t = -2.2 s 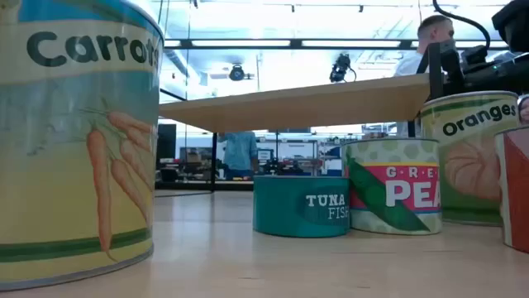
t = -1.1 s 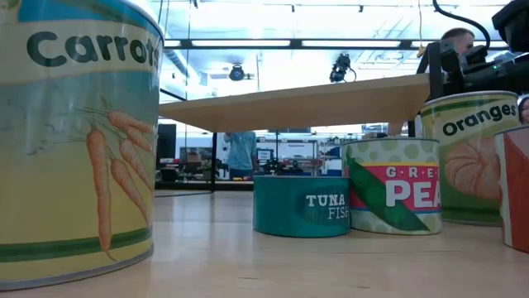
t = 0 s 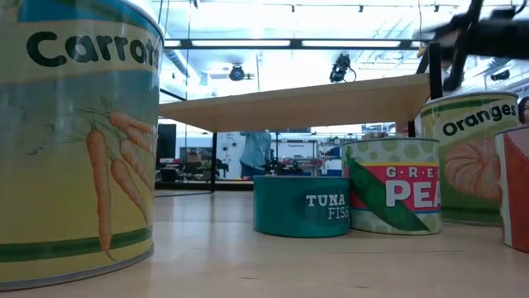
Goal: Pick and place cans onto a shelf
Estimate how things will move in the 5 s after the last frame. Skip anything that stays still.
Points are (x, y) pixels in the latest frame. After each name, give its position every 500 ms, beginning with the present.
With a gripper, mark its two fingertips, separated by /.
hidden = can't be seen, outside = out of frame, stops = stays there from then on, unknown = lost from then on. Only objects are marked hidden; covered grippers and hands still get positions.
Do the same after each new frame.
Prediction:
robot's left gripper: (125, 20)/(124, 17) (122, 7)/(121, 4) (123, 9)/outside (125, 25)/outside (121, 34)/(124, 7) stops
robot's right gripper: (415, 28)/(414, 32) outside (464, 29)/(465, 32) (511, 28)/(510, 60) outside outside outside outside outside outside outside

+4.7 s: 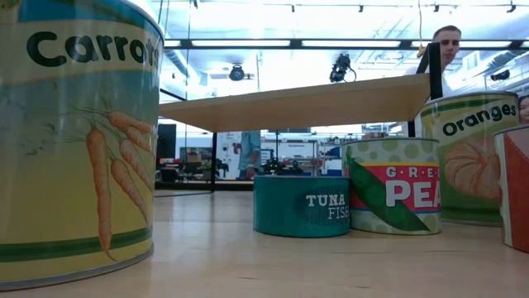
peaches can: hidden hidden hidden (527, 93) (502, 71) (455, 52) (407, 47) (380, 57) (380, 68) (382, 72) (381, 73)
robot's right gripper: outside outside outside outside (493, 69)/(474, 83) (443, 48)/(429, 57) (399, 42)/(389, 49) (375, 54)/(356, 63) (379, 68)/(358, 78) (381, 67)/(358, 81) (376, 64)/(353, 76)

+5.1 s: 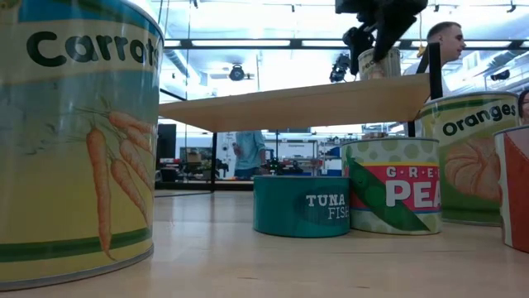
robot's left gripper: (124, 34)/(125, 6) (124, 35)/(125, 7) (124, 35)/(125, 7) (124, 35)/(125, 7) (124, 35)/(125, 6) (125, 34)/(125, 5) (148, 3)/outside outside outside outside outside
robot's right gripper: (373, 59)/(351, 72) (358, 48)/(345, 62) (353, 51)/(346, 62) (360, 53)/(352, 64) outside/(327, 5) outside outside outside/(466, 10) (497, 28)/(394, 59) (524, 73)/(402, 92) outside/(412, 118)

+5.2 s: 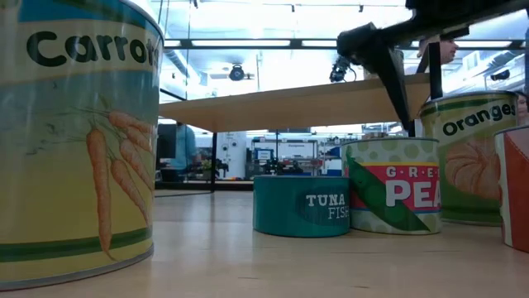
oranges can: (470, 158) (427, 120) (384, 82) (347, 53) (319, 39) (298, 33) (305, 53) (311, 40) (338, 44) (366, 48) (380, 52)
teal tuna can: (302, 206) (283, 207) (264, 207) (253, 208) stops
green peas can: (392, 186) (380, 187) (369, 187) (362, 187) stops
robot's left gripper: outside outside outside outside outside outside (174, 4)/outside stops
robot's right gripper: outside/(410, 133) (516, 158)/(422, 163) (449, 109)/(367, 112) (354, 13)/(296, 19) outside (310, 29)/(289, 35) (312, 46)/(297, 58) (315, 17)/(303, 41) (377, 17)/(358, 45) (395, 37)/(372, 63) (395, 42)/(366, 66)

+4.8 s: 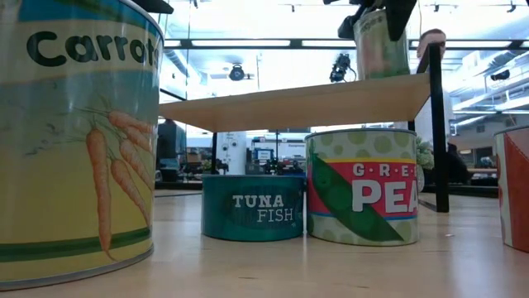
oranges can: (382, 50) (378, 55) (364, 62) (356, 62) (346, 68) (339, 72) (337, 76) stops
robot's left gripper: (173, 6)/outside (173, 6)/outside (173, 6)/outside (174, 5)/outside (174, 5)/outside (174, 5)/outside (174, 5)/outside (173, 3)/outside outside outside outside
robot's right gripper: (395, 38)/(369, 65) (390, 50)/(361, 67) (376, 56)/(346, 63) (366, 56)/(334, 66) (355, 66)/(327, 70) (348, 73)/(324, 75) (348, 75)/(324, 77) (332, 48)/(315, 51) outside/(321, 9) outside outside

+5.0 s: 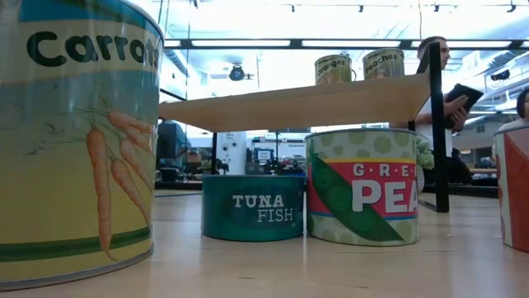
robot's left gripper: outside outside outside outside outside outside outside outside outside (34, 88)/outside outside
robot's right gripper: outside outside outside outside outside outside outside outside/(341, 8) outside/(341, 10) outside/(352, 6) outside

